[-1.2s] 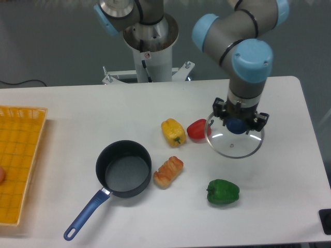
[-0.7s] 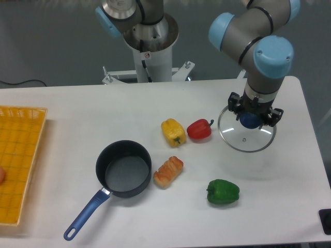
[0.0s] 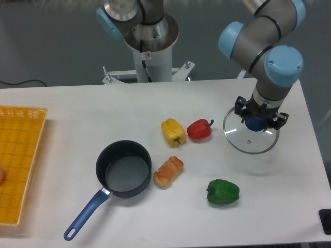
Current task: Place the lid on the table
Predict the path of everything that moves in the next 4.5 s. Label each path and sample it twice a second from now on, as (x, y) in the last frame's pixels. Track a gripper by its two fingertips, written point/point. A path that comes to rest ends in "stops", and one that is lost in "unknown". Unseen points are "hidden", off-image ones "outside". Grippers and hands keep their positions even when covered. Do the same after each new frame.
glass lid with blue knob: (251, 130) (254, 135) (256, 142) (256, 147) (254, 149) (252, 150) (250, 151) (249, 153) stops
gripper: (262, 128)/(245, 122) (264, 134)/(247, 127) (266, 141)/(250, 134) (267, 147)/(251, 141) (264, 149)/(248, 142) (262, 150)/(247, 143) (261, 151)/(245, 143) (259, 152)/(243, 145) (260, 153)/(242, 144) (262, 154)/(239, 143)

